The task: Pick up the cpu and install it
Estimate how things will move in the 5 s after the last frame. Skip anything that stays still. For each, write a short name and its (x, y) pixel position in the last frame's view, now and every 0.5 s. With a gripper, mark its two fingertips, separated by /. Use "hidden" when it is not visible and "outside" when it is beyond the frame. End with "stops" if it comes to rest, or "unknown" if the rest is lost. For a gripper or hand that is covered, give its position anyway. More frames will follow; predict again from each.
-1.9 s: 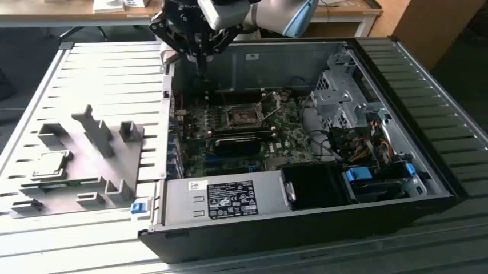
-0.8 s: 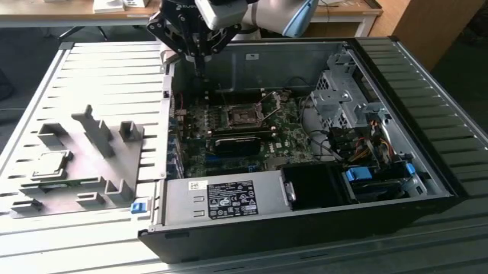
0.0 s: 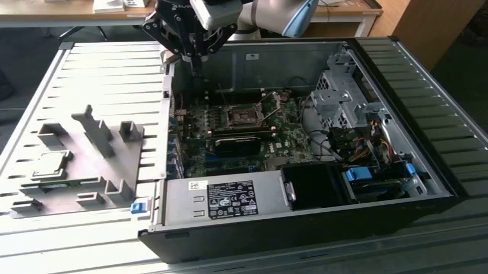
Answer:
gripper: (200, 83)/(200, 83) (199, 83)/(199, 83) (197, 83)/(197, 83) (196, 83)/(196, 83) (195, 84)/(195, 84) (195, 84)/(194, 84) (193, 84)/(193, 84) (191, 84)/(191, 84) (190, 84)/(189, 84) stops

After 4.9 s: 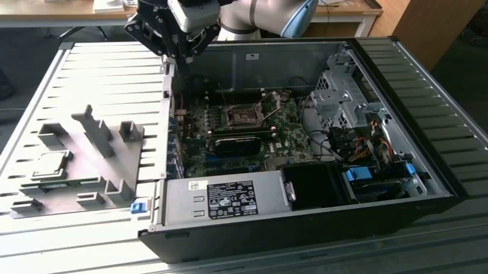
gripper: (187, 85)/(186, 85) (185, 85)/(185, 85) (184, 85)/(184, 85) (183, 85)/(183, 85) (182, 85)/(181, 85) (180, 85)/(180, 85) (179, 86)/(178, 86) (177, 86)/(177, 86) (175, 86)/(175, 86) (173, 86)/(173, 86) (171, 86)/(170, 86)

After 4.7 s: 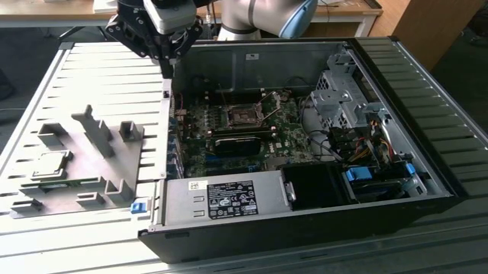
gripper: (172, 86)/(172, 86) (170, 86)/(169, 86) (167, 87)/(167, 87) (165, 87)/(165, 87) (163, 87)/(163, 87) (161, 87)/(161, 87) (159, 87)/(159, 87) (157, 87)/(157, 87) (155, 88)/(155, 88) stops

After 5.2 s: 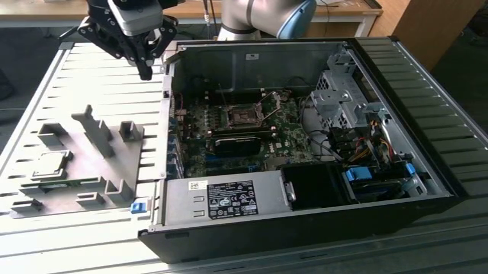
gripper: (151, 88)/(151, 88) (149, 88)/(149, 88) (148, 88)/(147, 88) (146, 89)/(145, 89) (144, 89)/(144, 89) (142, 89)/(142, 89) (140, 89)/(140, 89) (139, 89)/(138, 89) (137, 89)/(137, 89) stops

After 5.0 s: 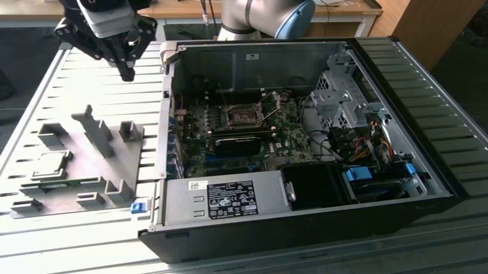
gripper: (134, 90)/(134, 90) (132, 90)/(132, 90) (130, 90)/(129, 90) (128, 91)/(127, 91) (126, 91)/(126, 91) (124, 91)/(124, 91) (123, 91)/(123, 91) (121, 92)/(121, 92) (119, 92)/(119, 92) (117, 92)/(116, 92) (113, 93)/(113, 93)

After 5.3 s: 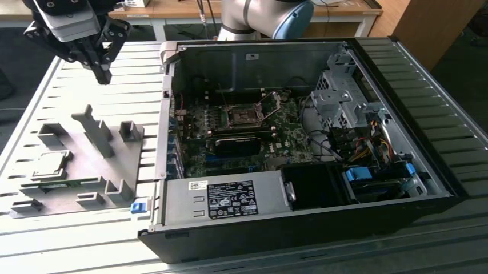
gripper: (112, 93)/(111, 93) (108, 93)/(108, 93) (105, 94)/(104, 94) (100, 94)/(99, 94) (94, 95)/(94, 95) (88, 96)/(88, 96) (82, 97)/(82, 97) (76, 98)/(76, 98) (69, 100)/(69, 100) (62, 101)/(61, 101) (54, 102)/(53, 102)

